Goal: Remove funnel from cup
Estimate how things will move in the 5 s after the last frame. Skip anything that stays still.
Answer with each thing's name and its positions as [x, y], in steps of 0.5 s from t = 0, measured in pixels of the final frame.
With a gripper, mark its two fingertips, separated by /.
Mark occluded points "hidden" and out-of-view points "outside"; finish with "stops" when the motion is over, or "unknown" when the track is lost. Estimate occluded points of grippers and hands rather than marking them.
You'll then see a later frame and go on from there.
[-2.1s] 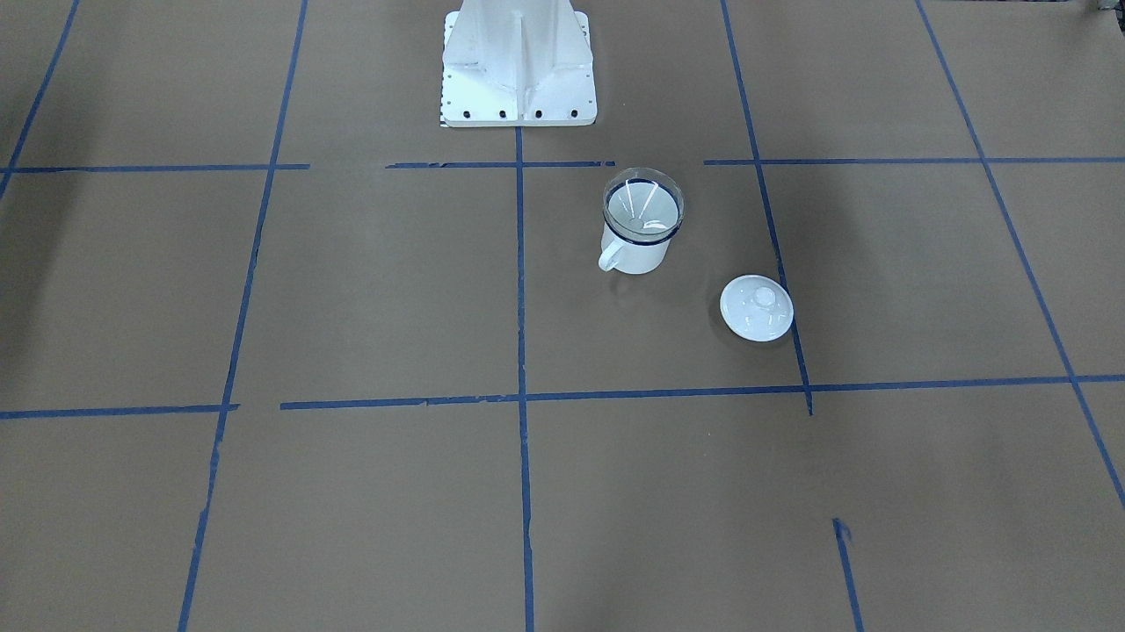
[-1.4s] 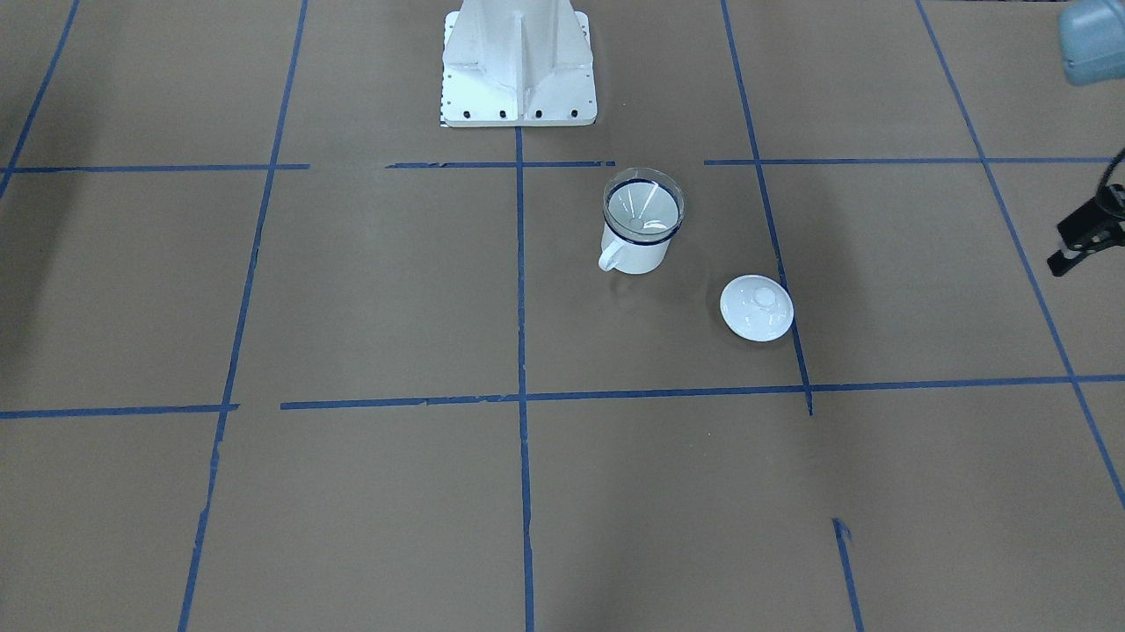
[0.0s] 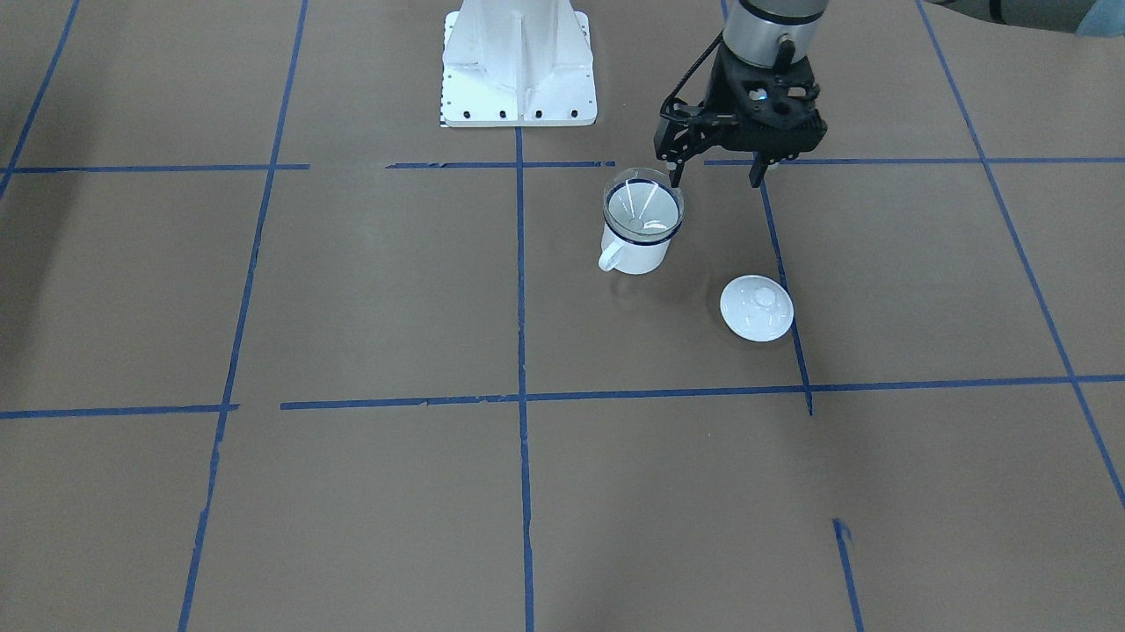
clear plastic funnel: [642, 212] [642, 212] [642, 212] [644, 212] [647, 211] [665, 217] [700, 230] [730, 255] [732, 335] [734, 415] [730, 446]
robot's left gripper: [750, 185]/[677, 185] [686, 196]/[621, 199] [657, 220]/[603, 221] [637, 215]/[597, 216] [613, 213]/[608, 213] [622, 186]/[620, 186] [662, 169]/[659, 169] [689, 261]/[686, 262] [744, 408]/[742, 409] [744, 450]/[743, 450] [726, 447]/[726, 448]

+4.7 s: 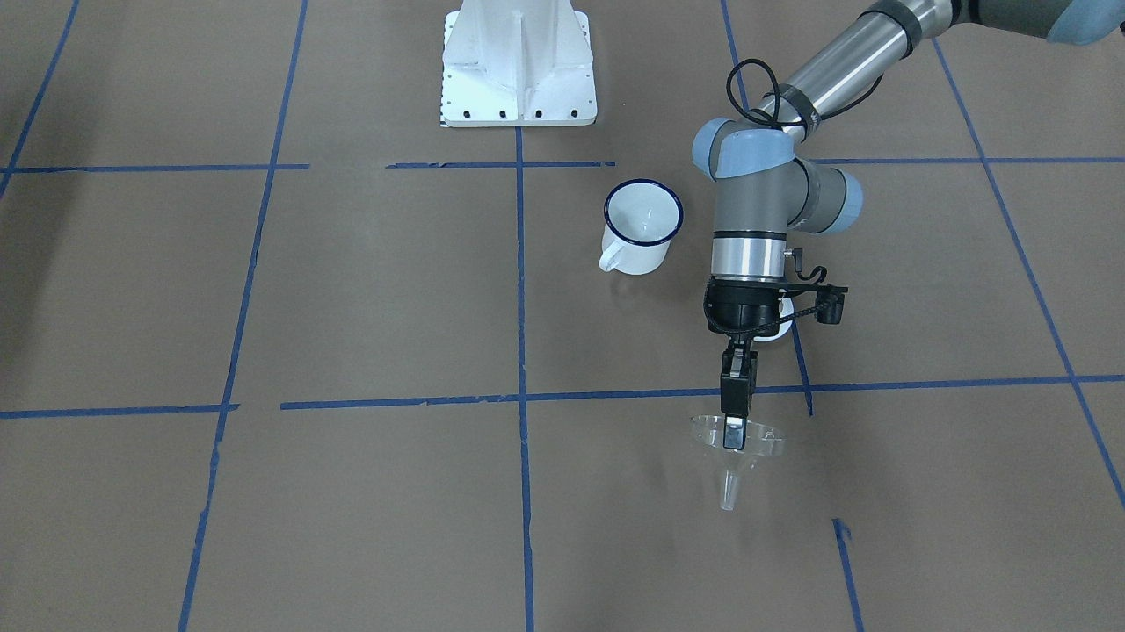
robot's left gripper: [735, 448]/[735, 448] [721, 446]/[721, 446] [717, 440]/[711, 447] [723, 416]/[693, 430] [747, 356]/[703, 365] [783, 312]/[724, 315] [803, 311]/[742, 313] [807, 316]/[748, 319] [794, 311]/[741, 314] [789, 301]/[745, 302] [782, 297]/[746, 298]

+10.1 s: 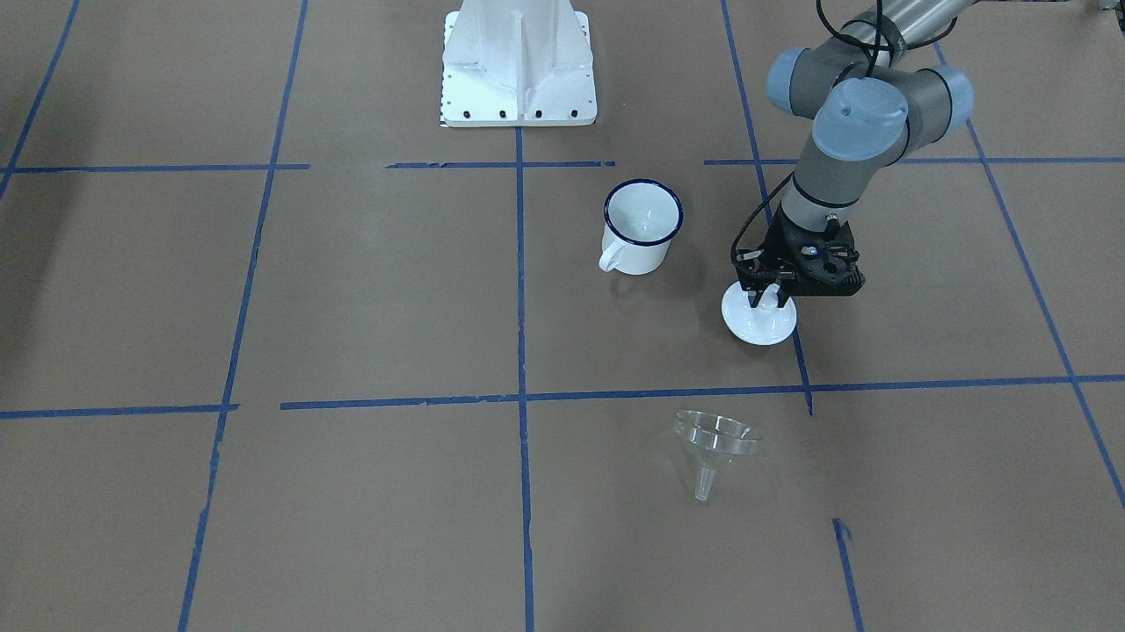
white round lid: [759, 311] [779, 291] [759, 264] [709, 233] [672, 210] [663, 208] [653, 205] stops
robot's left gripper: [778, 304]/[755, 304] [801, 293]/[776, 294] [799, 248]/[773, 250] [729, 213]/[704, 217] [686, 194]/[662, 197] [668, 184]/[644, 187] [667, 192]/[643, 195] stops

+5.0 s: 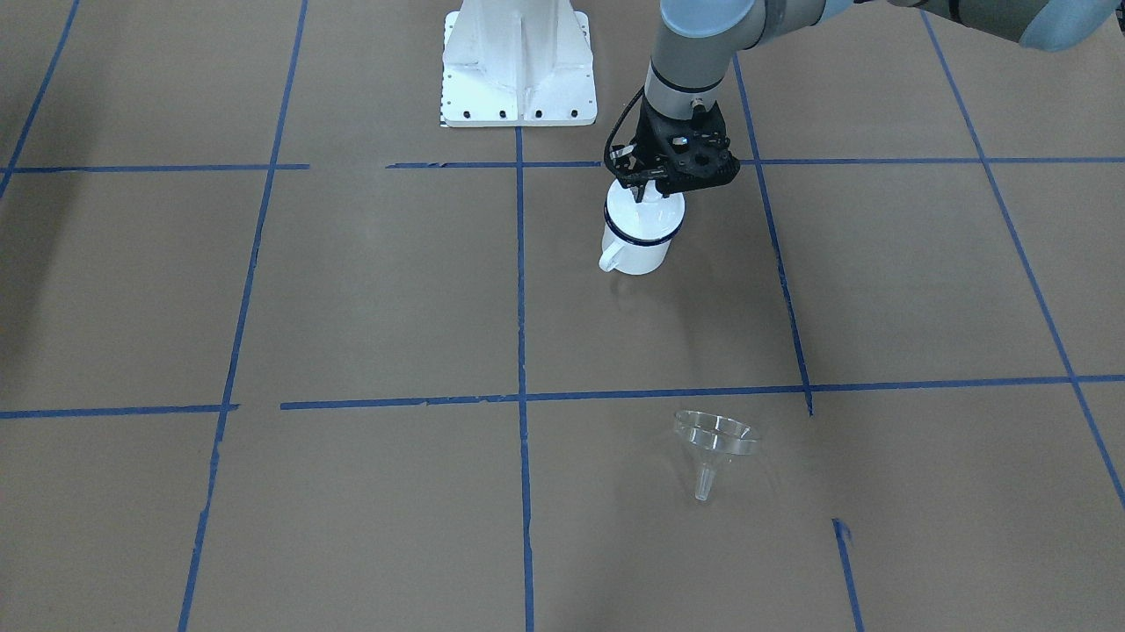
robot's left gripper: [664, 195]/[640, 199] [663, 198]/[640, 202] [663, 198]/[640, 202] [663, 199]/[640, 203] [662, 199]/[639, 203] [672, 196]/[629, 203] [683, 191]/[622, 201] [687, 200]/[623, 206] [757, 250]/[689, 245] [972, 313]/[894, 299] outside/[1085, 279]

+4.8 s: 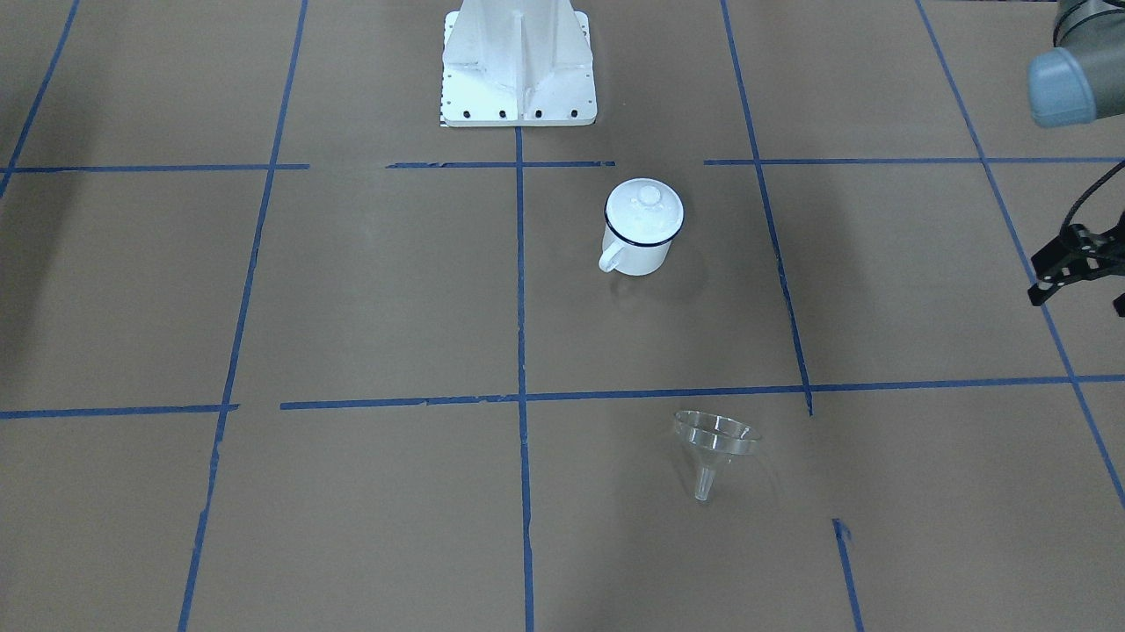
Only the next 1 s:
robot's left gripper: [1108, 313]/[1028, 301] outside outside

